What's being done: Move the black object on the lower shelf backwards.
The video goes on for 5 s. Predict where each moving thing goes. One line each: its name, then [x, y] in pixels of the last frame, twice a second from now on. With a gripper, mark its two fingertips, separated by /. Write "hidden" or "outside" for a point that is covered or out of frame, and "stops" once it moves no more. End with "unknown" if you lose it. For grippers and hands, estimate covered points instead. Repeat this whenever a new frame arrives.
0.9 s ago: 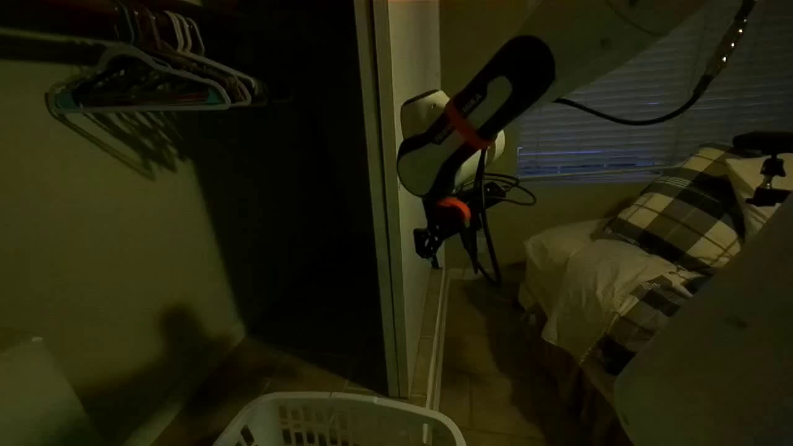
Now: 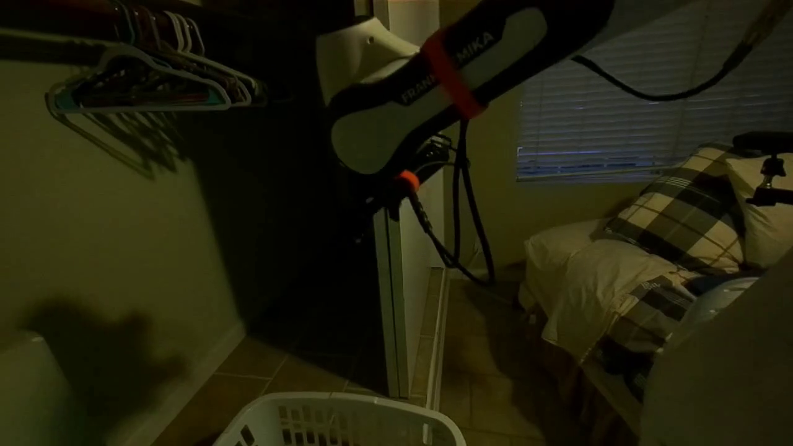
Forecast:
gripper: [393, 219]/[363, 246] [309, 197]/[276, 230] [281, 203]/[248, 238] [249, 210]/[214, 250] [120, 244]/[51, 294] [30, 302]/outside outside outside outside outside outside

